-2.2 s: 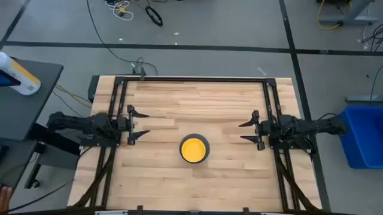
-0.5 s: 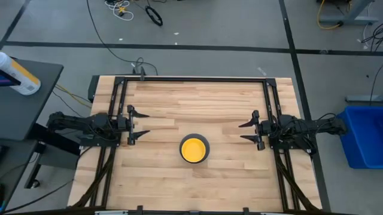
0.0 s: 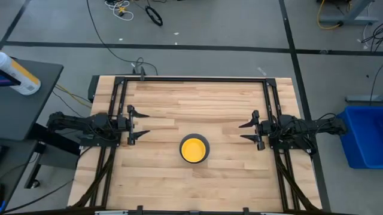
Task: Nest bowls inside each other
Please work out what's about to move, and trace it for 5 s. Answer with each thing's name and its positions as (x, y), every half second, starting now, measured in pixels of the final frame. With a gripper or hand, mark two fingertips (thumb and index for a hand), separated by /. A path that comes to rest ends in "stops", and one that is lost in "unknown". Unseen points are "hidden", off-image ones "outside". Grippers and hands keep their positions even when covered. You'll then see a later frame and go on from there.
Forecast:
gray bowl: (194, 148) (194, 148) (194, 148) (194, 149) (195, 146) (197, 128) (198, 118) stops
yellow bowl: (193, 150) (193, 150) (193, 150) (189, 152) (183, 158) (172, 176) (173, 177) (167, 170) (161, 167) (151, 177) (147, 181)
red bowl: hidden hidden hidden hidden hidden (174, 177) (176, 178) (175, 172) (180, 168) stops
dark blue bowl: hidden hidden hidden hidden (190, 160) (179, 178) (194, 173) (209, 161) stops
light blue bowl: hidden hidden hidden hidden (187, 159) (176, 178) (193, 172) (211, 157) (221, 159) (242, 170) (251, 175)
hand on the left: outside outside outside outside (185, 167)/(179, 163) (170, 182)/(166, 181) (173, 183)/(168, 182) (173, 179)/(165, 177) (171, 173)/(163, 171) outside outside
hand on the right: outside outside outside outside (201, 144)/(208, 138) (198, 154)/(203, 138) (193, 185)/(194, 160) (212, 167)/(220, 154) (213, 162)/(224, 155) outside outside
robot's right gripper: (240, 136)/(239, 127) (242, 128)/(242, 120) stops

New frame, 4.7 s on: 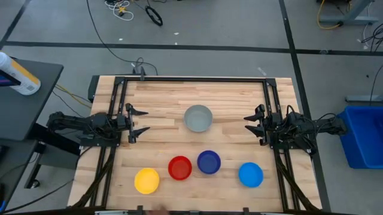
dark blue bowl: (209, 162) (209, 162) (209, 162) (209, 162) (209, 162) (209, 162) (209, 163) (209, 165) (209, 167) (207, 152) (204, 134)
robot's left gripper: (149, 113)/(150, 127) (149, 113)/(150, 127) (149, 113)/(150, 127) (151, 118)/(151, 130) stops
robot's right gripper: (245, 126)/(243, 119) (245, 127)/(243, 118) (246, 127)/(244, 118) (237, 129)/(237, 123) (235, 126)/(236, 120) (220, 139)/(221, 132) (210, 157)/(211, 151) (213, 156)/(214, 150) (211, 157)/(211, 157) (199, 129)/(199, 129) (204, 110)/(204, 110)

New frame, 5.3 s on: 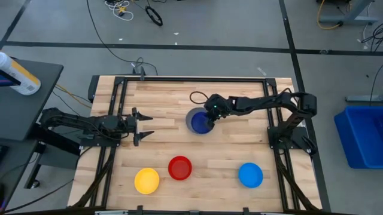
red bowl: (180, 168) (180, 168) (180, 168) (180, 168) (180, 167) (183, 156) (190, 144) (198, 132) (201, 127) stops
robot's right gripper: (205, 116)/(205, 116) (199, 118)/(203, 112) (192, 149)/(193, 142) (185, 163)/(186, 157) (186, 160)/(186, 160) (187, 138)/(187, 138) (203, 109)/(203, 109) (206, 118)/(206, 118) (202, 119)/(205, 115) (211, 123)/(215, 117) (236, 157)/(242, 151)

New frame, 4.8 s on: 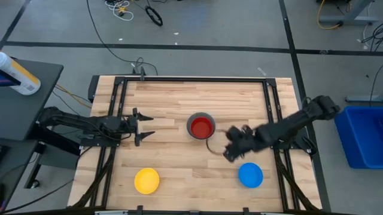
light blue bowl: (251, 175) (251, 175) (248, 175) (236, 168) (219, 147) (208, 132) (201, 129) stops
robot's left gripper: (154, 120)/(155, 132) (154, 119)/(155, 132) (154, 119)/(155, 132) (154, 119)/(155, 131) (154, 119)/(155, 131) (154, 119)/(155, 131) (154, 119)/(155, 131) (154, 119)/(155, 131) (155, 131)/(154, 142) (148, 154)/(146, 166) (149, 167)/(149, 180)
robot's right gripper: (226, 146)/(231, 140) (247, 166)/(253, 161) (249, 169)/(256, 164) (242, 160)/(242, 160) (223, 130)/(223, 130) (212, 116)/(212, 116) (207, 123)/(207, 123) (201, 121)/(204, 117) (199, 123)/(202, 117) (203, 140)/(206, 131) (207, 148)/(210, 140)

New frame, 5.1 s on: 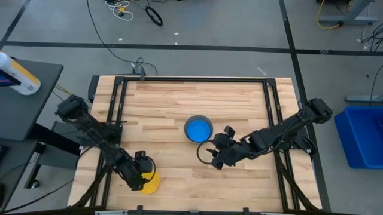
yellow bowl: (147, 181) (153, 180) (174, 161) (193, 135) (195, 129) (196, 131) stops
robot's left gripper: (150, 168)/(149, 180) (155, 167)/(155, 167) (179, 147)/(179, 147) (194, 120)/(194, 120) (196, 118)/(196, 118) (198, 124)/(198, 124) (199, 123)/(198, 129) (200, 116)/(198, 127) (189, 115)/(183, 129) (149, 122)/(144, 135) (148, 127)/(143, 140)
robot's right gripper: (207, 149)/(211, 141) (209, 152)/(212, 145) (214, 148)/(218, 142) (215, 146)/(219, 140) (215, 149)/(218, 143) (215, 150)/(219, 143) (215, 150)/(219, 142) (215, 150)/(219, 143) (220, 149)/(224, 142) (226, 146)/(228, 139) (239, 147)/(240, 139)

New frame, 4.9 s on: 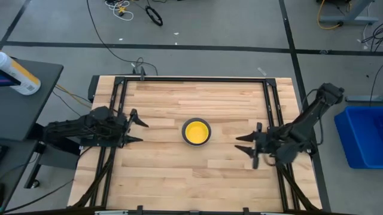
robot's left gripper: (148, 127)/(143, 139) (148, 126)/(143, 139) (148, 126)/(144, 138) (149, 124)/(145, 137) (148, 116)/(148, 127) (147, 114)/(149, 125) (146, 110)/(149, 122) (148, 114)/(148, 127) stops
robot's right gripper: (235, 146)/(236, 139) (254, 154)/(251, 146) (247, 149)/(245, 141) (238, 123)/(239, 117) (238, 117)/(240, 112) (237, 120)/(239, 114) (235, 123)/(237, 117) stops

